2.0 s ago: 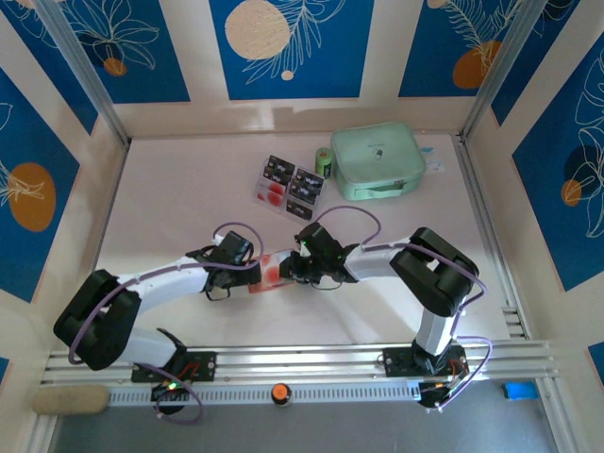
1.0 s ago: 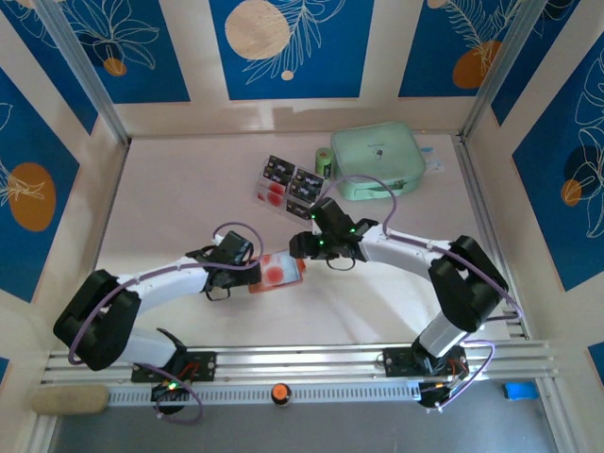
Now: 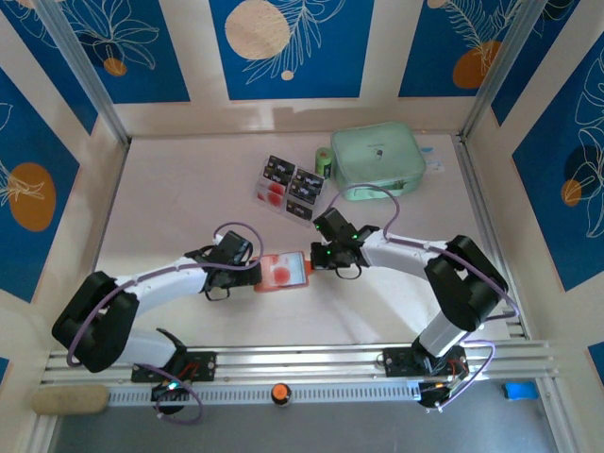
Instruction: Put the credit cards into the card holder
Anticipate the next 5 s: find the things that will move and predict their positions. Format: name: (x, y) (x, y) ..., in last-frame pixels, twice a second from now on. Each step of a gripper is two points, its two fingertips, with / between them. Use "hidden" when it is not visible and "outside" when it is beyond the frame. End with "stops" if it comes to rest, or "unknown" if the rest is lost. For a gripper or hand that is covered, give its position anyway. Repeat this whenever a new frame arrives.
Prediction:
red and white card: (281, 270) (282, 270) (282, 270) (282, 270) (281, 270) (281, 270) (279, 271) (278, 271) (276, 271) (271, 273) (268, 274)
robot's right gripper: (322, 255)/(322, 255) (314, 246)/(321, 246) (293, 257)/(293, 257) (288, 261)/(289, 261) (279, 262)/(280, 262) (288, 249)/(288, 249) (286, 258)/(287, 258) (282, 259)/(283, 259) (291, 263)/(291, 263) (285, 266)/(285, 266) (282, 267)/(282, 267)

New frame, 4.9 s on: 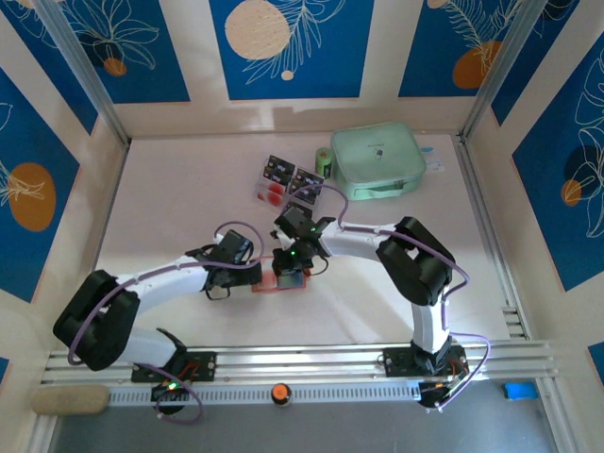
robot's left gripper: (223, 269)/(255, 264) (219, 271)/(251, 265) (215, 274)/(248, 268) (215, 274)/(248, 268) (215, 274)/(248, 268) (210, 270)/(243, 263) (211, 272)/(244, 265) (213, 272)/(246, 266) (215, 271)/(247, 265) (215, 271)/(247, 265) (206, 266)/(240, 259)

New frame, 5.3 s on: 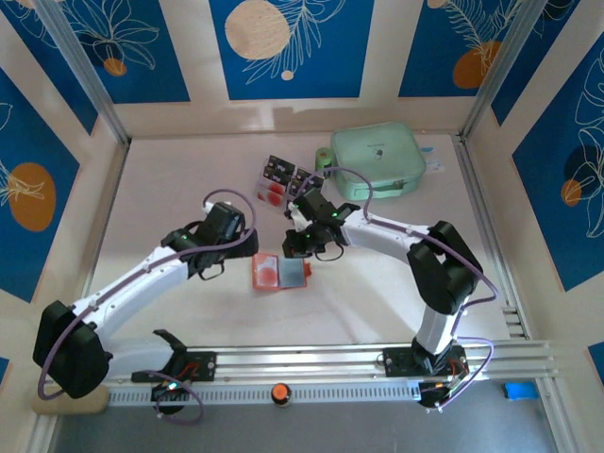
robot's left gripper: (214, 236)/(249, 230) (234, 226)/(269, 226) (243, 242)/(276, 241) (254, 246)/(287, 246) (251, 252)/(283, 252) (251, 254)/(284, 255) (252, 257)/(284, 260) (251, 261)/(281, 263) stops
robot's right gripper: (291, 248)/(292, 248) (304, 247)/(305, 247) (304, 252)/(305, 252) (299, 253)/(301, 253) (301, 252)/(302, 252) (301, 256)/(302, 256) (296, 257)/(297, 257) (296, 256)/(297, 256) (295, 256)/(301, 256) (292, 258)/(299, 258) (287, 254)/(293, 255)

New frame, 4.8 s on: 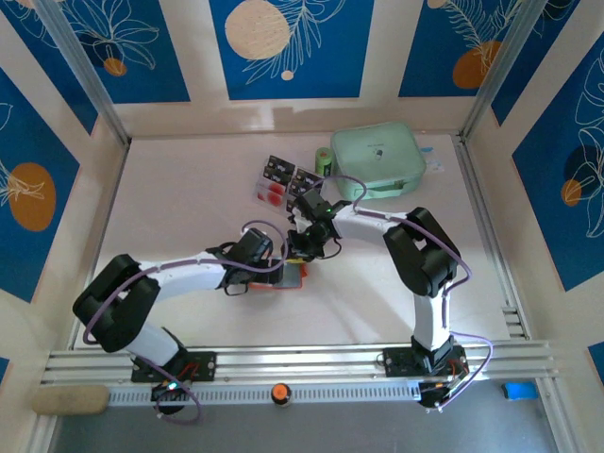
red card holder: (277, 272) (276, 272) (276, 272) (276, 272) (276, 272) (273, 275) (272, 275) (272, 275) (271, 275) (280, 272) (298, 271)
gold card: (295, 260) (294, 258) (295, 260) (297, 257) (294, 259) (291, 263) (292, 255) (291, 258) (289, 261) (298, 255) (311, 252)
robot's right gripper: (289, 255)/(295, 256) (286, 253)/(292, 254) (289, 257)/(294, 258) (295, 251)/(298, 252) (293, 257)/(294, 257) (288, 260)/(289, 260) (287, 251)/(291, 251) (285, 258)/(290, 258) (283, 259)/(283, 260) (295, 254)/(295, 254) (312, 252)/(312, 252)

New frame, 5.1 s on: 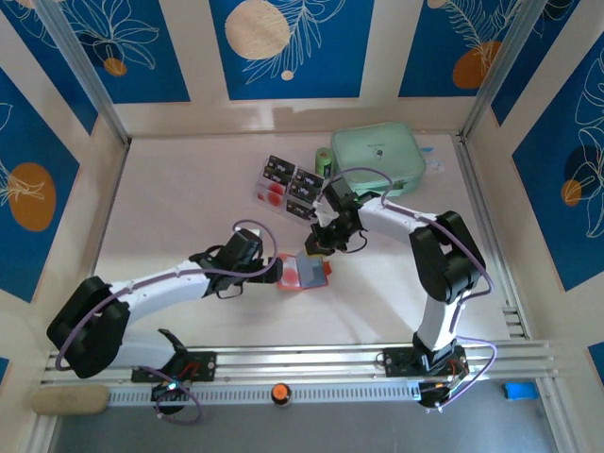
gold card: (314, 252) (299, 260) (294, 260) (293, 258) (293, 259) (293, 260) (292, 259) (290, 255) (295, 195) hidden hidden
robot's left gripper: (247, 259)/(279, 260) (242, 253)/(274, 253) (235, 254)/(267, 252) (240, 258)/(272, 259) (244, 260)/(275, 261) (247, 262)/(278, 263) (252, 260)/(283, 261) (254, 264)/(283, 266) stops
robot's right gripper: (312, 252)/(312, 252) (289, 259)/(299, 261) (281, 259)/(291, 263) (288, 254)/(291, 255) (290, 260)/(290, 260) (289, 258)/(289, 258) (288, 259)/(288, 259) (284, 255)/(285, 255) (299, 196)/(307, 197) (301, 196)/(310, 192) (304, 194)/(312, 189)

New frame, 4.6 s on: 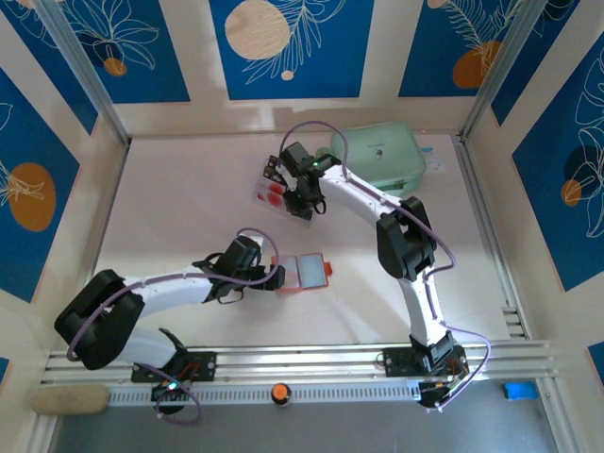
black VIP card: (299, 210) (299, 210) (298, 210) (296, 210) (294, 211) (293, 232) (292, 251) (289, 259) (288, 264) stops
robot's left gripper: (252, 264)/(281, 266) (251, 264)/(281, 266) (251, 264)/(281, 266) (251, 264)/(281, 266) (251, 264)/(281, 266) (250, 264)/(280, 266) (245, 265)/(276, 267) (239, 269)/(270, 270) (241, 268)/(272, 270) (241, 267)/(273, 270) (243, 260)/(275, 263)
robot's right gripper: (302, 202)/(311, 197) (303, 196)/(311, 191) (305, 200)/(310, 197) (304, 200)/(305, 200) (301, 197)/(302, 197) (300, 201)/(301, 201) (302, 246)/(302, 246) (299, 253)/(299, 252) stops

